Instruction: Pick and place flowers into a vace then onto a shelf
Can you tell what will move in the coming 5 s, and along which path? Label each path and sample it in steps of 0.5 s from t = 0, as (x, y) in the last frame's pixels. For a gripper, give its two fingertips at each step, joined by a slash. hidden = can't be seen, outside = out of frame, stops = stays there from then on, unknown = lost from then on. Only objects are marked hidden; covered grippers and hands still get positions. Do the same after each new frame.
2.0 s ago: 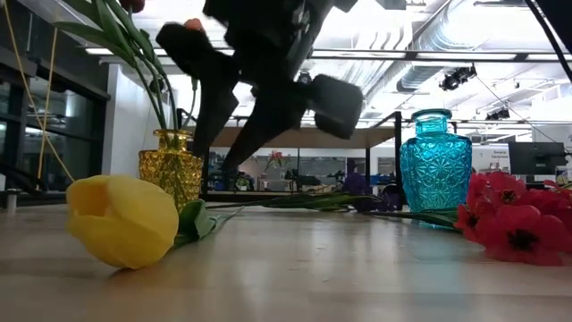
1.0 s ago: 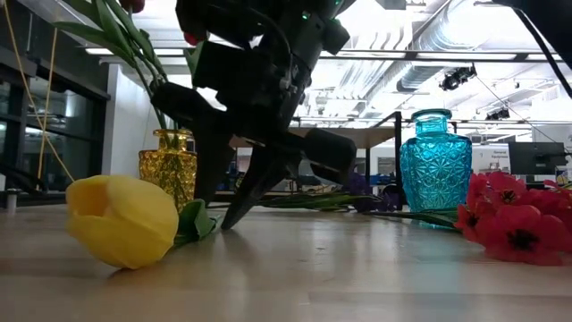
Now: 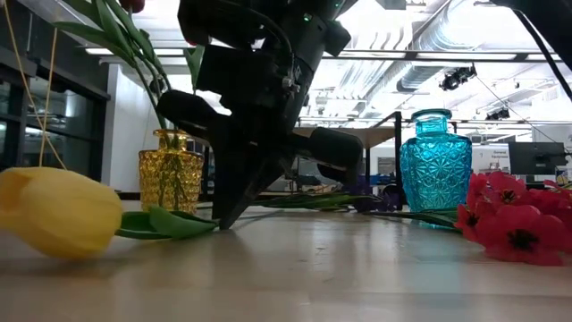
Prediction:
yellow tulip: (105, 216) (94, 182) (146, 108) (198, 34) hidden hidden hidden hidden hidden hidden hidden
robot's right gripper: (221, 237)/(220, 236) (219, 201)/(219, 201) (202, 81)/(202, 81) (181, 18)/(181, 18) outside outside outside outside outside outside outside

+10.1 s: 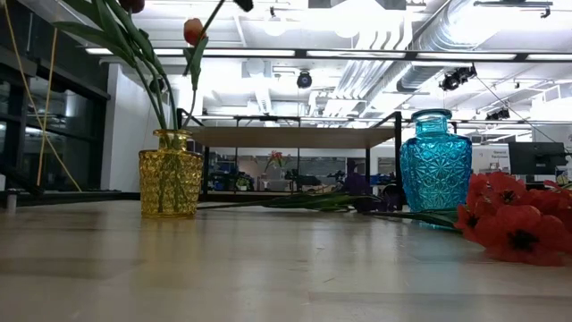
yellow tulip: (219, 5) (220, 20) (222, 35) (224, 47) (224, 49) (224, 52) (228, 53) (236, 54) (239, 57) stops
amber glass vase: (171, 176) (171, 176) (171, 176) (169, 176) (163, 176) (157, 175) stops
leafy dark pink tulips: (136, 61) (136, 61) (136, 61) (134, 61) (128, 61) (122, 61) stops
robot's left gripper: (247, 11)/(249, 12) (239, 46)/(240, 48) (234, 63)/(235, 65) (229, 74)/(231, 76) (226, 78)/(228, 79) (214, 93)/(216, 94) (203, 101)/(211, 106) (201, 98)/(214, 108) (186, 99)/(214, 120) (194, 73)/(226, 91) (210, 46)/(240, 54)

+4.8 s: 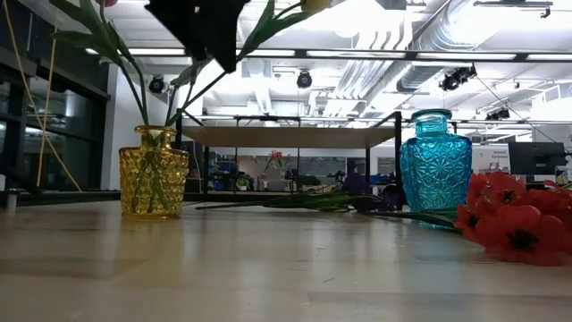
robot's left gripper: (200, 62)/(231, 76) (219, 26)/(246, 24) outside outside outside outside outside outside outside outside outside
robot's right gripper: outside outside outside outside outside outside (340, 29)/(335, 38) (333, 65)/(327, 74) (342, 94)/(334, 106) (323, 131)/(316, 138) (313, 135)/(307, 140)

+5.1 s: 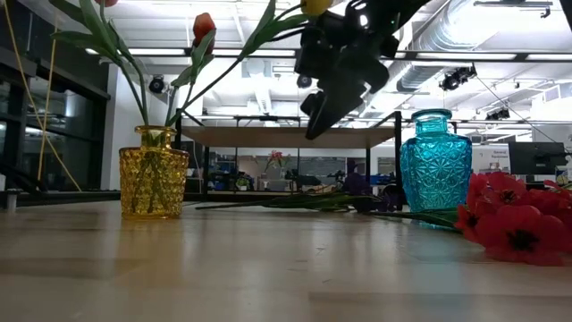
robot's right gripper: (313, 134)/(306, 140) (307, 137)/(301, 143) (307, 143)/(300, 149) (298, 162)/(292, 166) (294, 185)/(291, 184) (292, 185)/(289, 182) (298, 209)/(294, 202) (294, 206)/(290, 197) (296, 208)/(292, 200) (302, 209)/(299, 200) (303, 208)/(302, 199)

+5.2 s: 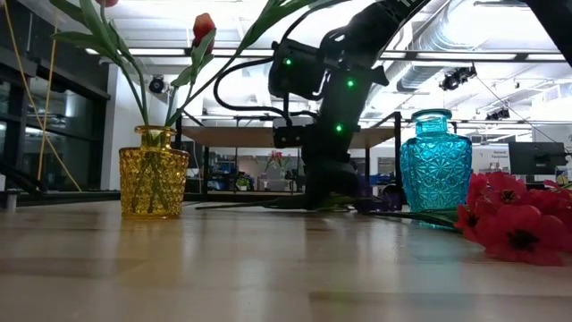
purple flower bunch: (324, 199) (324, 199) (327, 200) (327, 199) (327, 199) (327, 200) (327, 201) (328, 202) (326, 202) (337, 194) (338, 171)
robot's right gripper: (308, 209)/(307, 203) (307, 209)/(307, 208) (314, 207)/(314, 207) (318, 186)/(318, 186) (314, 191)/(314, 190) (315, 194)/(314, 188) (319, 214)/(317, 207) (319, 216)/(319, 213) (324, 216)/(324, 215) (331, 203)/(331, 203) (326, 165)/(326, 165)

